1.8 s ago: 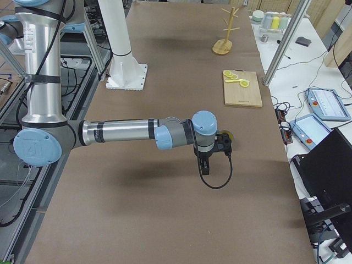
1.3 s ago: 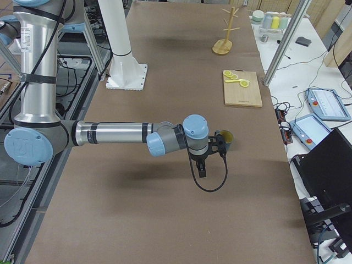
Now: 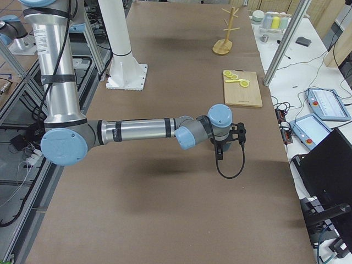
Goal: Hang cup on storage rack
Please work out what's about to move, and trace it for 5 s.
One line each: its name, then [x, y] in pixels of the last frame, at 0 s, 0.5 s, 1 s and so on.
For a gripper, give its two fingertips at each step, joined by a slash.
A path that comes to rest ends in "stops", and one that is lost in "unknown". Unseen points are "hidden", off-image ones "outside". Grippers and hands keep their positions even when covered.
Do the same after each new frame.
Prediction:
blue-grey cup with yellow interior: [224, 141] [224, 141] [224, 141] [224, 141] [224, 141] [224, 141] [218, 125] [209, 101] [201, 77] [195, 69] [192, 71]
robot's left gripper: outside/[203, 2] outside/[203, 2] outside/[203, 2] outside/[202, 2] outside/[202, 2] outside/[203, 2] outside/[203, 2] outside/[203, 2] [205, 1]/[203, 5] [207, 5]/[204, 9] [208, 8]/[205, 11]
robot's right gripper: [218, 138]/[219, 156] [229, 123]/[225, 137] [227, 127]/[222, 140] [222, 132]/[217, 145] [223, 137]/[218, 149] [222, 139]/[218, 147] [220, 132]/[219, 132] [210, 99]/[210, 99] [197, 73]/[197, 74] [187, 69]/[187, 69] [186, 71]/[185, 72]

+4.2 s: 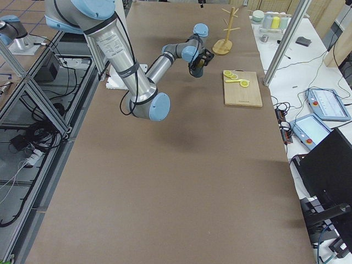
blue-grey cup with yellow interior: [197, 68] [194, 70] [191, 72] [188, 73] [188, 73] [188, 73] [188, 73] [188, 73] [188, 73] [188, 73] [190, 71]
robot's left gripper: [206, 3]/[203, 7] [207, 6]/[204, 10] [208, 11]/[204, 14] [204, 18]/[201, 19] [199, 25]/[194, 26] [195, 36]/[189, 37] [185, 55]/[178, 58] [186, 64]/[178, 68] [188, 66]/[181, 70] [187, 70]/[182, 73] [183, 73]/[181, 74]
robot's right gripper: [192, 69]/[192, 69] [186, 70]/[186, 71] [187, 69]/[184, 72] [194, 63]/[186, 71] [202, 72]/[195, 81] [208, 95]/[201, 106] [206, 119]/[203, 132] [207, 123]/[204, 136] [208, 122]/[205, 135] [210, 118]/[207, 132] [211, 117]/[208, 130]

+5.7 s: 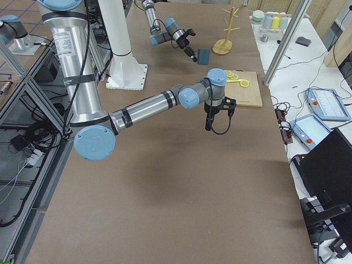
blue-grey cup with yellow interior: [203, 57] [222, 40] [236, 26] [239, 21] [239, 18] [238, 17] [237, 17] [235, 17] [233, 17] stops
robot's left gripper: [198, 58]/[198, 58] [221, 37]/[222, 36] [234, 25]/[236, 23] [238, 18]/[239, 15] [239, 12]/[241, 10] [238, 11]/[240, 9] [236, 11]/[238, 8] [232, 14]/[233, 11] stops
robot's right gripper: [211, 116]/[208, 130] [211, 114]/[209, 128] [212, 112]/[209, 126] [213, 112]/[210, 126] [213, 112]/[210, 125] [214, 110]/[211, 123] stops

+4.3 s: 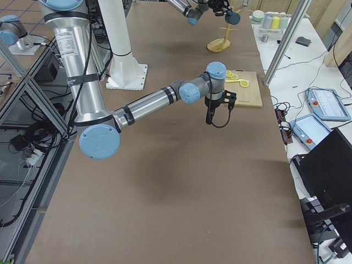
robot's left gripper: [231, 13]/[233, 10] [231, 12]/[232, 10] [229, 13]/[232, 10] [223, 16]/[230, 4] [211, 13]/[217, 2] [204, 10]/[205, 3] outside outside outside/[206, 2] outside/[198, 1] outside/[194, 1]
robot's right gripper: [213, 110]/[209, 123] [213, 109]/[209, 122] [213, 109]/[209, 122] [212, 109]/[208, 121] [212, 109]/[208, 122] [213, 111]/[210, 124] [216, 120]/[214, 133] [211, 135]/[210, 151] [200, 148]/[199, 164] [196, 150]/[195, 166] [197, 148]/[196, 164]

